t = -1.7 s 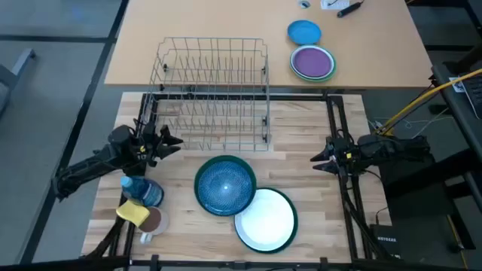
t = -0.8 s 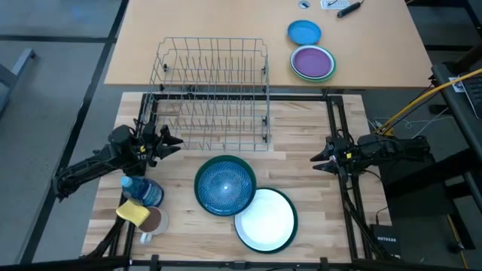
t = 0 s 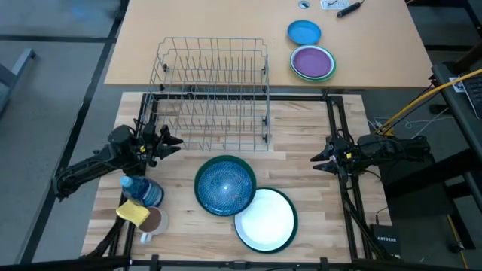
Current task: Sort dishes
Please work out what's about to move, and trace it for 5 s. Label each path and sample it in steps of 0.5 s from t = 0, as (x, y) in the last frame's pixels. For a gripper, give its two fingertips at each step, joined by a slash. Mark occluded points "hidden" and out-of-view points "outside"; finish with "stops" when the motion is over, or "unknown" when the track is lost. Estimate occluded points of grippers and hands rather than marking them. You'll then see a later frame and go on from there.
robot's left gripper: (184, 143)/(181, 149) (184, 143)/(181, 149) (184, 143)/(181, 149) (184, 143)/(181, 149) (184, 143)/(181, 149) (184, 143)/(181, 150) (184, 143)/(181, 149) (176, 129)/(174, 136) (173, 122)/(171, 130) (200, 123)/(198, 132) (227, 141)/(223, 151)
robot's right gripper: (312, 168)/(310, 161) (312, 168)/(310, 161) (312, 168)/(310, 161) (312, 168)/(310, 161) (312, 168)/(310, 161) (312, 168)/(310, 161) (312, 168)/(310, 161) (312, 166)/(310, 159) (310, 150)/(310, 144) stops

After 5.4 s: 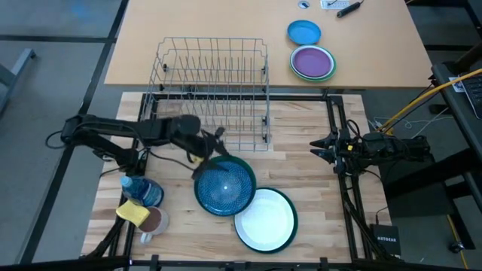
robot's left gripper: (234, 164)/(229, 173) (227, 200)/(222, 209) (220, 210)/(215, 218) (222, 200)/(217, 208) (225, 188)/(222, 196) (234, 173)/(232, 182) (227, 174)/(226, 183) (205, 172)/(209, 179) (199, 176)/(204, 182) (199, 178)/(205, 182) (208, 177)/(213, 182)
robot's right gripper: (310, 151)/(310, 144) (310, 151)/(310, 145) (310, 152)/(310, 146) (310, 153)/(310, 147) (310, 153)/(309, 147) (300, 157)/(300, 152) (284, 167)/(286, 163) (279, 173)/(282, 168) stops

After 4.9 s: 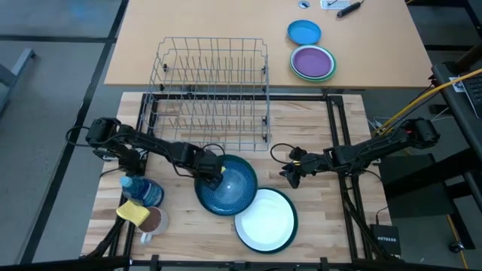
blue patterned plate: (227, 187) (232, 188) (233, 189) (233, 190) (234, 191) (239, 196) (241, 194) (239, 192) (239, 190) (231, 190) (231, 189)
dark green plate: (226, 185) (230, 187) (231, 188) (231, 188) (231, 190) (236, 195) (240, 193) (237, 192) (236, 190) (230, 190) (230, 189)
translucent brown plate: hidden (218, 185) (218, 185) (218, 185) (218, 185) (218, 185) (218, 185) (218, 183) (218, 183) (213, 174) (213, 174)
white plate: (264, 220) (268, 222) (269, 223) (269, 223) (271, 224) (275, 229) (275, 232) (275, 232) (276, 234) (282, 239) (282, 239)
dark green plate: (266, 221) (269, 223) (270, 224) (271, 224) (272, 225) (276, 230) (276, 233) (276, 233) (278, 236) (283, 240) (283, 240)
robot's left gripper: (206, 177)/(212, 181) (210, 177)/(216, 182) (212, 179)/(218, 183) (213, 179)/(218, 182) (213, 179)/(218, 183) (219, 182)/(220, 182) (222, 178)/(223, 178) (222, 174)/(223, 174) (223, 172)/(223, 172) (218, 172)/(218, 172) (218, 171)/(218, 171)
robot's right gripper: (280, 173)/(283, 168) (279, 173)/(282, 168) (270, 176)/(271, 171) (260, 184)/(262, 179) (257, 185)/(259, 180) (258, 184)/(260, 179) (258, 182)/(260, 177) stops

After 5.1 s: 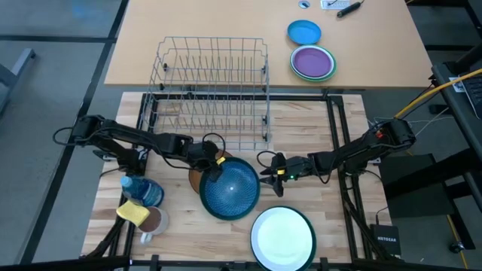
blue patterned plate: (231, 189) (231, 188) (233, 187) (237, 180) (241, 173) (246, 147) (247, 111) (230, 90) (215, 81) (205, 83) (195, 86)
dark green plate: (230, 189) (230, 190) (233, 196) stops
robot's left gripper: (218, 171)/(218, 171) (218, 170)/(218, 170) (222, 168)/(222, 168) (224, 167)/(224, 167) (231, 158)/(231, 158) (235, 128)/(235, 128) (230, 93)/(230, 93) (215, 72)/(215, 72) (193, 71)/(193, 71) (180, 73)/(180, 73) (175, 79)/(175, 79)
robot's right gripper: (260, 180)/(261, 174) (259, 180)/(260, 174) (257, 174)/(258, 168) (263, 166)/(264, 159) (274, 149)/(276, 143) (284, 135)/(287, 129) (288, 131)/(291, 125) stops

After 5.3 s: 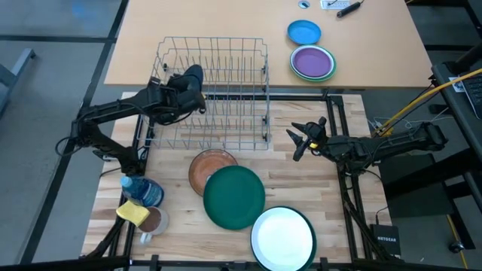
blue patterned plate: (189, 87) (191, 97) (191, 94) (183, 88) (182, 88) (179, 86) (180, 91) (183, 98) (186, 104) (186, 108) (187, 111)
robot's left gripper: (179, 83)/(179, 83) (185, 91)/(185, 91) (183, 86)/(183, 86) (174, 77)/(174, 77) (174, 80)/(174, 80) (170, 77)/(170, 77) (172, 81)/(172, 81) (175, 89)/(175, 89) (183, 98)/(183, 99) (186, 108)/(189, 110) (187, 114)/(193, 119)

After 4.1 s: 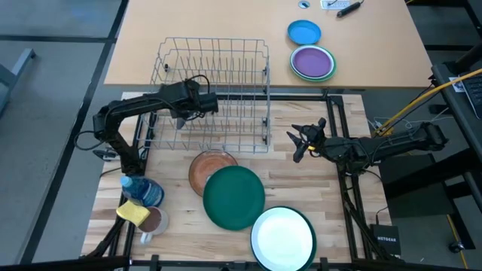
robot's left gripper: (183, 99)/(184, 99) (186, 110)/(191, 112) (186, 114)/(193, 119) (190, 109)/(197, 114) (197, 106)/(204, 111) (223, 126)/(228, 132) (235, 158)/(240, 166) (237, 190)/(240, 198) (233, 206)/(236, 215) stops
robot's right gripper: (288, 132)/(292, 126) (287, 132)/(292, 126) (287, 132)/(292, 126) (288, 133)/(292, 127) (288, 133)/(293, 127) (283, 150)/(285, 143) (284, 159)/(287, 154) (275, 173)/(278, 168) (266, 181)/(269, 177) (261, 184)/(264, 180) (259, 184)/(261, 180)

